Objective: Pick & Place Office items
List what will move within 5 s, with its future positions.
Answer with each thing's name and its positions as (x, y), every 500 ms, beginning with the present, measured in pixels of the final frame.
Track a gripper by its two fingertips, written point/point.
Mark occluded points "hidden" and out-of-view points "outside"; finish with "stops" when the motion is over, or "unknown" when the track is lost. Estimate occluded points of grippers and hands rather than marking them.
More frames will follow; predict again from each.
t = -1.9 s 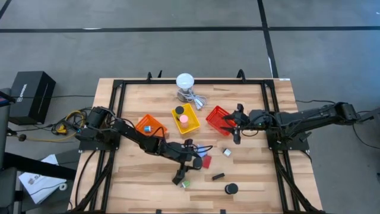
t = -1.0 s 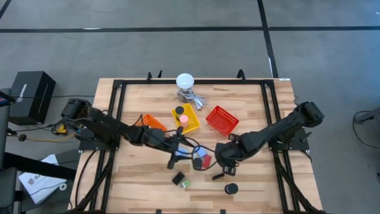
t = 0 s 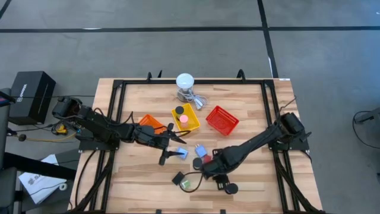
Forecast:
robot's left gripper: (187, 144)/(185, 154) (187, 144)/(185, 154) (180, 141)/(178, 151) (174, 136)/(171, 146) stops
robot's right gripper: (219, 179)/(217, 169) (217, 184)/(214, 174) (220, 182)/(217, 172) (217, 181)/(214, 172) (218, 180)/(216, 172) (218, 179)/(217, 176) (218, 175)/(217, 173) (224, 153)/(224, 150) (225, 123)/(225, 121) stops

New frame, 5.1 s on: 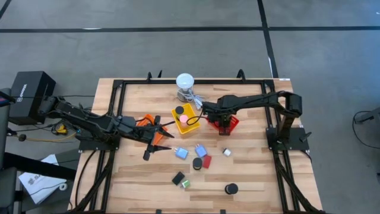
light blue charger: (182, 153) (182, 153) (182, 153) (182, 153) (183, 152) (177, 147) (171, 142) (163, 137) (155, 133) stops
robot's left gripper: (174, 138)/(172, 148) (175, 143)/(172, 152) (180, 149)/(178, 158) (183, 146)/(181, 157) (184, 149)/(182, 159) (184, 149)/(182, 157) (173, 138)/(172, 147) (155, 129)/(156, 137) (152, 128)/(155, 135) (154, 126)/(156, 135) (167, 127)/(168, 137)
robot's right gripper: (223, 124)/(223, 121) (225, 125)/(225, 118) (226, 127)/(227, 119) (225, 142)/(224, 133) (223, 142)/(221, 133) stops

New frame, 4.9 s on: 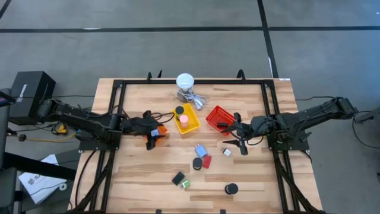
yellowish jar with black lid: (198, 163) (198, 163) (198, 163) (198, 163) (197, 163) (199, 159) (198, 156) (198, 155) (198, 155) (198, 155) (197, 135)
robot's left gripper: (164, 126)/(165, 135) (177, 140)/(176, 150) (192, 152)/(188, 163) (200, 159)/(196, 169) (200, 158)/(196, 168) (200, 155)/(197, 165) (201, 149)/(198, 159) (201, 148)/(197, 160) (201, 149)/(197, 159) (201, 148)/(198, 157) (200, 130)/(199, 140)

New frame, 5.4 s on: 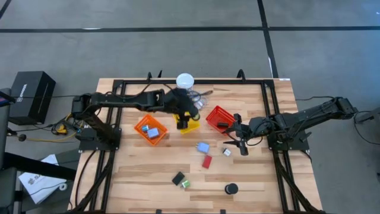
yellowish jar with black lid: (195, 116) (192, 115) (189, 113) (186, 112) (189, 113) stops
robot's left gripper: (194, 108)/(195, 116) (187, 102)/(189, 110) (185, 105)/(186, 112) (186, 105)/(186, 114) (186, 105)/(187, 114) (190, 103)/(191, 112) (194, 106)/(195, 116) stops

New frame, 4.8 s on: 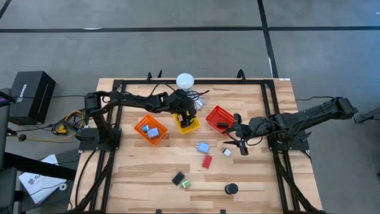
robot's left gripper: (194, 108)/(196, 117) (194, 108)/(196, 116) (193, 105)/(195, 113) (192, 104)/(194, 113) (193, 103)/(195, 115) (197, 135)/(195, 148) (185, 133)/(183, 147) (175, 125)/(173, 139) (177, 121)/(176, 135) stops
robot's right gripper: (223, 142)/(222, 133) (223, 142)/(222, 134) (223, 142)/(222, 134) (224, 142)/(222, 134) (224, 142)/(222, 134) (223, 142)/(222, 134) (217, 141)/(217, 132) (216, 139)/(217, 132) (218, 144)/(221, 137) (211, 164)/(206, 157) (207, 165)/(201, 160)

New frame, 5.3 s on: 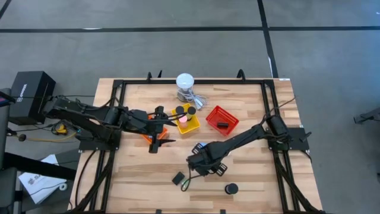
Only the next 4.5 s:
robot's left gripper: (177, 126)/(176, 139) (177, 126)/(176, 139) (177, 126)/(176, 139) (177, 126)/(176, 139) (177, 126)/(176, 139) (177, 126)/(176, 139) (177, 126)/(176, 139) (177, 126)/(176, 139) (177, 126)/(176, 139) (180, 146)/(178, 159)
robot's right gripper: (211, 165)/(204, 160) (209, 167)/(202, 162) (209, 163)/(205, 159) (217, 155)/(214, 151) (222, 127)/(220, 122) (217, 118)/(216, 112) (217, 120)/(216, 114) (218, 124)/(218, 116) (222, 121)/(222, 113) (222, 132)/(222, 122)

